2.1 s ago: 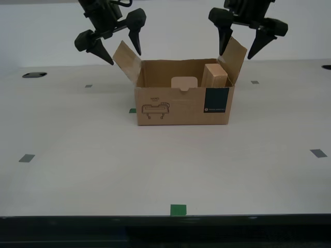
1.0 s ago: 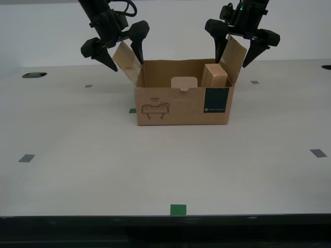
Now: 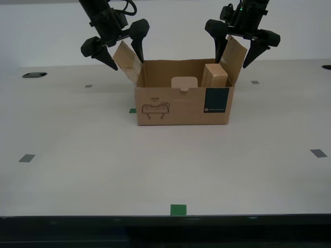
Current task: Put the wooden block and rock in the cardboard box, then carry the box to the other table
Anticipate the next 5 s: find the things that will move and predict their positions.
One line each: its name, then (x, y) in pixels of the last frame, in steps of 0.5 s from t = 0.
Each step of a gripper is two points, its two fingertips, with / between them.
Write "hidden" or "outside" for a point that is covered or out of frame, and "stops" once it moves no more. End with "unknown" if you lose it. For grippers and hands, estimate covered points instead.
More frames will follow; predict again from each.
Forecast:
cardboard box: (183, 89) (183, 89) (183, 89) (183, 89) (183, 89) (183, 89) (183, 89) (183, 89) (183, 89) (183, 87) (182, 78)
wooden block: (213, 84) (213, 84) (213, 84) (213, 84) (213, 84) (213, 84) (213, 84) (213, 84) (214, 84) (213, 83) (211, 75)
left gripper: (117, 70)/(143, 63) (120, 71)/(146, 64) (122, 71)/(149, 64) (124, 71)/(152, 65) (125, 74)/(151, 67) (129, 72)/(149, 67) (132, 71)/(146, 68) (136, 70)/(142, 68) (138, 69)/(140, 69) (138, 67)/(140, 66) (138, 55)/(140, 54)
right gripper: (217, 64)/(244, 68) (215, 64)/(242, 69) (214, 64)/(241, 70) (213, 64)/(239, 71) (213, 64)/(238, 69) (217, 65)/(233, 68) (219, 65)/(230, 67) (222, 66)/(227, 67) (224, 66)/(226, 67) (225, 65)/(227, 66) (225, 58)/(227, 58)

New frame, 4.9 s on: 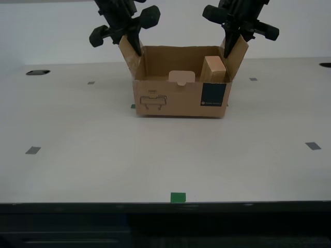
cardboard box: (182, 79) (179, 72) (179, 68) (179, 65) (180, 64) (178, 64) (177, 63) (178, 62) stops
wooden block: (212, 75) (210, 72) (211, 68) (211, 64) (212, 63) (209, 63) (208, 63) (210, 62) stops
left gripper: (139, 57)/(141, 56) (135, 44)/(138, 43) (134, 45)/(136, 44) stops
right gripper: (225, 58)/(227, 58) (224, 56)/(226, 56) (225, 49)/(227, 49) (226, 42)/(228, 43) (226, 40)/(228, 40) stops

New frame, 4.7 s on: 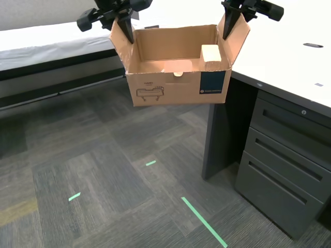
left gripper: (131, 44)/(133, 43) (132, 45)/(134, 44) (131, 45)/(133, 44) (129, 46)/(131, 45) (128, 47)/(130, 46) (128, 47)/(130, 46) (129, 47)/(131, 46) (129, 48)/(131, 47) stops

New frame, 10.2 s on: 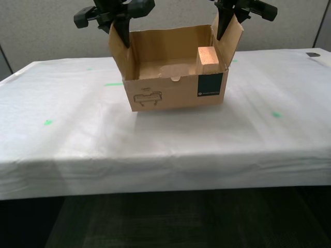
cardboard box: (176, 65) (176, 65) (174, 65) (166, 71) (157, 77) (150, 83) (149, 84) (149, 85) (149, 88) stops
wooden block: (207, 64) (207, 64) (204, 64) (196, 71) (186, 79) (179, 85) stops
left gripper: (126, 49)/(128, 48) (126, 50)/(128, 48) (123, 50)/(125, 49) (116, 55)/(119, 54) (110, 61)/(112, 61) (105, 66)/(107, 66) (106, 66)/(108, 66) (104, 66)/(111, 65) (96, 65)/(120, 64) (92, 64)/(123, 63) (80, 35)/(113, 29)
right gripper: (217, 40)/(219, 41) (217, 40)/(219, 41) (215, 40)/(217, 40) (207, 47)/(209, 47) (197, 55)/(199, 55) (190, 62)/(192, 62) (189, 62)/(192, 63) (185, 60)/(195, 63) (178, 60)/(201, 66) (177, 59)/(202, 66) (183, 28)/(212, 36)

